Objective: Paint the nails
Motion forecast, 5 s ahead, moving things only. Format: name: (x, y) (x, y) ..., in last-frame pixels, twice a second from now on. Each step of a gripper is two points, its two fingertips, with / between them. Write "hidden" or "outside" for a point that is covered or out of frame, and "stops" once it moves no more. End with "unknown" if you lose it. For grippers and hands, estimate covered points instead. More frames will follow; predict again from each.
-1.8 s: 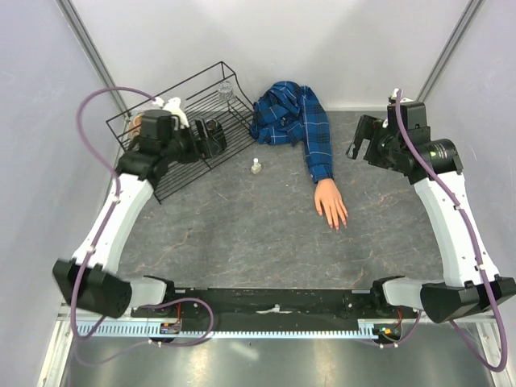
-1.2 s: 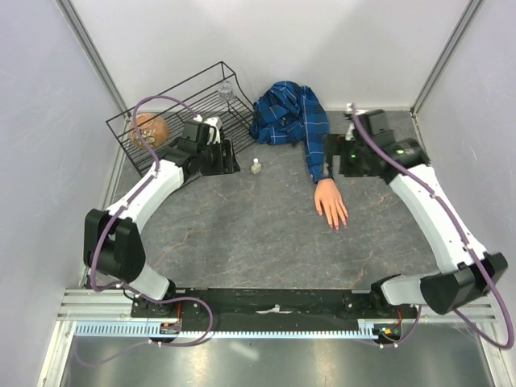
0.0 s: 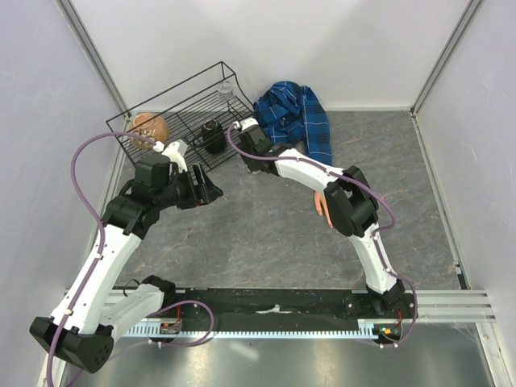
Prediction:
nail polish bottle with white cap: hidden hidden (260, 169) (285, 176) (287, 166) (288, 163) stops
robot's left gripper: (205, 195)/(222, 192) (206, 198)/(222, 194) (213, 193)/(229, 190) (241, 186)/(255, 196) (267, 178)/(279, 193) (278, 165)/(292, 181) (281, 159)/(295, 176) (285, 159)/(295, 171) (288, 159)/(296, 168) (292, 161)/(296, 166) (292, 160)/(296, 164)
robot's right gripper: (252, 165)/(262, 160) (255, 162)/(258, 161) (261, 162)/(261, 162) (290, 166)/(290, 166) (293, 154)/(293, 154) (294, 155)/(294, 155) (294, 155)/(294, 155) (293, 155)/(293, 155) (293, 155)/(293, 155) (294, 155)/(294, 155) (286, 157)/(308, 154)

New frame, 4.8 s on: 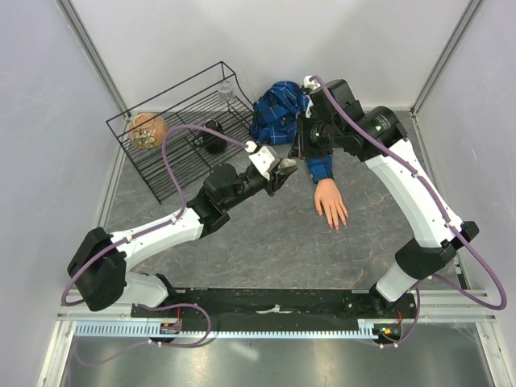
nail polish bottle with white cap: (289, 162) (284, 160) (283, 159) (282, 157) (277, 159) (266, 161) (268, 154) (269, 153) (273, 163) (259, 173) (258, 153)
robot's left gripper: (293, 161)/(296, 166) (289, 165)/(293, 168) (288, 165)/(292, 168) (288, 162)/(292, 165) (287, 172)/(288, 175) (277, 178)/(277, 183) (275, 155)/(279, 160) (277, 154)/(282, 158) (282, 167)/(284, 172) (269, 183)/(269, 188) (265, 157)/(269, 162)
robot's right gripper: (292, 155)/(297, 155) (285, 152)/(305, 148) (278, 143)/(292, 140) (278, 148)/(286, 146) (273, 161)/(274, 160) (266, 177)/(271, 165) (269, 131)/(292, 127) (268, 144)/(279, 142) (273, 155)/(273, 155) (262, 184)/(267, 168) (263, 148)/(285, 136)

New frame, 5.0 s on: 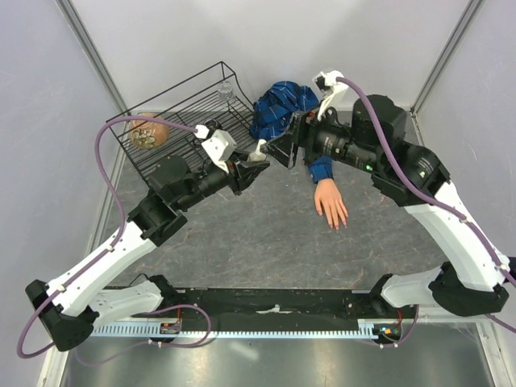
nail polish bottle with white cap: (258, 152) (263, 152) (264, 172) (264, 173) (265, 154) (268, 150) (276, 177) (261, 171) (264, 149) (269, 146) (266, 176)
robot's left gripper: (265, 156)/(269, 161) (271, 153)/(275, 158) (280, 178)/(279, 184) (275, 180)/(275, 187) (272, 152)/(276, 158) (274, 148)/(279, 153) (288, 193)/(285, 199) (274, 178)/(274, 185) (273, 149)/(277, 155) (277, 148)/(282, 153) (274, 199)/(271, 205)
robot's right gripper: (263, 146)/(283, 136) (263, 147)/(270, 145) (265, 164)/(265, 164) (262, 191)/(273, 163) (266, 137)/(284, 131) (270, 137)/(273, 136) (274, 171)/(274, 171) (262, 192)/(269, 161) (267, 134)/(285, 125) (273, 134)/(273, 133) (264, 180)/(264, 180)

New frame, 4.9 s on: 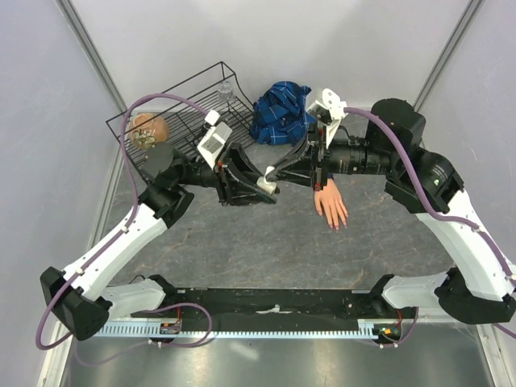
nail polish bottle with white cap: (268, 181) (261, 158) (259, 144) (258, 142) (262, 147) (258, 176) (254, 165) (255, 156) (263, 147) (268, 136) (272, 131)
robot's left gripper: (278, 191)/(276, 197) (272, 168)/(273, 173) (266, 149)/(271, 153) (266, 147)/(271, 151) (270, 151)/(274, 156) (266, 184)/(263, 189) (262, 171)/(262, 177) (265, 164)/(265, 169) (274, 154)/(276, 159) (279, 138)/(283, 142) (281, 134)/(285, 138)
robot's right gripper: (267, 173)/(267, 173) (262, 184)/(272, 154) (262, 141)/(283, 129) (260, 141)/(277, 133) (259, 137)/(264, 135) (262, 173)/(262, 171) (258, 159)/(259, 158) (255, 149)/(256, 148) (246, 149)/(261, 133) (267, 119)/(288, 114) (272, 119)/(279, 118)

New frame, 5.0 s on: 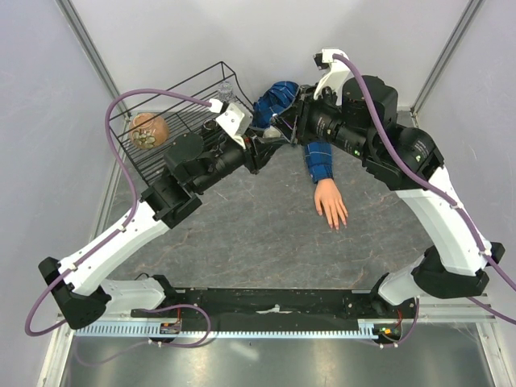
nail polish bottle with white cap: (272, 131) (263, 164) (255, 168) (255, 141) (264, 137) (269, 138) (272, 180) (264, 145) (266, 140) (269, 139) (271, 160)
robot's left gripper: (281, 134)/(285, 138) (276, 169)/(276, 175) (267, 175)/(266, 182) (268, 143)/(271, 149) (274, 136)/(278, 142) (279, 138)/(283, 143) (282, 196)/(278, 202) (276, 152)/(277, 158) (275, 143)/(279, 148) (278, 142)/(283, 147) (283, 166)/(283, 171)
robot's right gripper: (272, 120)/(278, 118) (264, 152)/(264, 152) (258, 188)/(258, 157) (261, 129)/(280, 114) (263, 124)/(274, 118) (269, 125)/(269, 125) (264, 176)/(264, 176) (261, 163)/(277, 134) (262, 126)/(279, 115) (264, 131)/(273, 125) (263, 150)/(264, 148)

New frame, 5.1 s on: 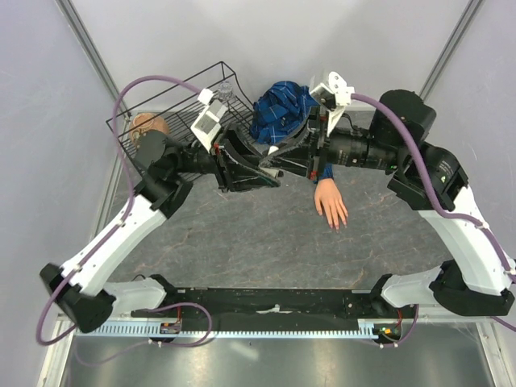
nail polish bottle with white cap: (271, 164) (260, 151) (257, 143) (257, 145) (256, 148) (258, 152) (260, 164) (260, 173) (254, 156) (251, 145) (254, 143)
robot's left gripper: (282, 174)/(279, 180) (271, 161)/(271, 167) (267, 150)/(269, 156) (265, 151)/(267, 157) (265, 154)/(268, 160) (266, 159)/(268, 165) (268, 164)/(269, 170) (267, 207)/(263, 212) (268, 174)/(268, 181) (260, 146)/(263, 153) (268, 156)/(270, 163)
robot's right gripper: (262, 157)/(263, 155) (257, 157)/(260, 145) (258, 142)/(278, 118) (256, 143)/(269, 131) (259, 140)/(263, 137) (263, 143)/(265, 140) (264, 146)/(267, 143) (263, 186)/(263, 181) (251, 181)/(261, 153) (254, 141)/(270, 127) (258, 142)/(258, 141)

